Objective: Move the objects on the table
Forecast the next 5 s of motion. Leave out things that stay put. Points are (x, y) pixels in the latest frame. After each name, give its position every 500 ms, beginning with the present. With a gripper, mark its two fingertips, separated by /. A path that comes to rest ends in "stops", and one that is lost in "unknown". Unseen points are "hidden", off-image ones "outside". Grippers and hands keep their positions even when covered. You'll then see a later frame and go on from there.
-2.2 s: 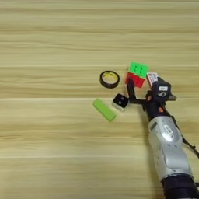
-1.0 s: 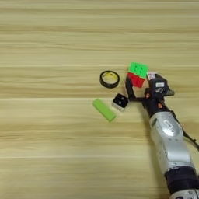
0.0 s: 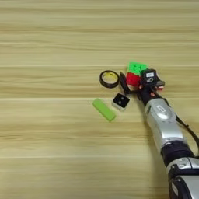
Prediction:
Rubik's cube: (136, 74) (136, 74) (133, 71) (133, 68) (128, 63) (101, 69) (78, 83) (73, 87) stops
black two-finger gripper: (121, 72)/(146, 68) (122, 71)/(146, 68) (126, 70)/(144, 68) (125, 68)/(144, 66) (120, 63)/(140, 61) (94, 72)/(113, 66) (71, 87)/(89, 78) (66, 91)/(86, 79) (68, 89)/(91, 74) (84, 96)/(109, 84) (84, 107)/(108, 93)

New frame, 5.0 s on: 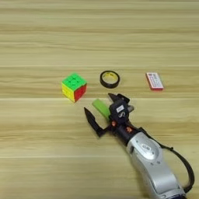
green rectangular block: (104, 110) (104, 110) (104, 110) (104, 110) (103, 110) (102, 110) (104, 104) (116, 85) (149, 75) (174, 78) (174, 85)
black two-finger gripper: (84, 107)/(108, 93) (80, 111)/(104, 96) (80, 111)/(103, 96) (84, 108)/(103, 96) (88, 106)/(99, 98) (90, 104)/(97, 99) (91, 98)/(99, 93) (104, 78)/(113, 73) (139, 68)/(148, 65) (165, 70)/(175, 69) (164, 77)/(176, 75)

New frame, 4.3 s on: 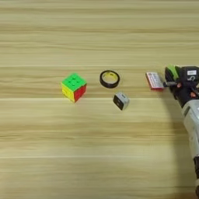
green rectangular block: (174, 75) (174, 82) (174, 90) (174, 91) stops
small black and silver camera: (121, 101) (121, 101) (121, 101) (121, 101) (121, 101) (121, 101) (121, 101) (122, 101) (123, 100) (126, 98) (129, 98)
black two-finger gripper: (166, 67)/(175, 66) (165, 74)/(176, 73) (163, 81)/(177, 79) (157, 72)/(180, 70) (137, 76)/(165, 70) (123, 82)/(151, 74) (116, 87)/(142, 77) (115, 90)/(141, 80) (116, 91)/(141, 83) (119, 89)/(144, 82) (120, 88)/(146, 81)

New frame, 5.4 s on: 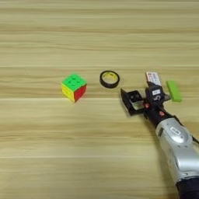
small black and silver camera: (135, 99) (136, 98) (136, 98) (136, 98) (136, 98) (136, 98) (138, 95) (147, 84) (153, 81) stops
black two-finger gripper: (121, 88)/(147, 81) (120, 90)/(146, 82) (121, 94)/(147, 87) (121, 92)/(146, 87) (124, 92)/(143, 87) (126, 92)/(141, 88) (128, 89)/(142, 85) (137, 77)/(151, 74) (144, 74)/(158, 72) (143, 74)/(158, 72) (140, 74)/(161, 72)

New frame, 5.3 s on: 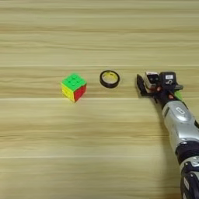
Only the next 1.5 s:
black two-finger gripper: (137, 74)/(163, 72) (145, 79)/(172, 78) (153, 84)/(182, 84) (161, 88)/(192, 89)

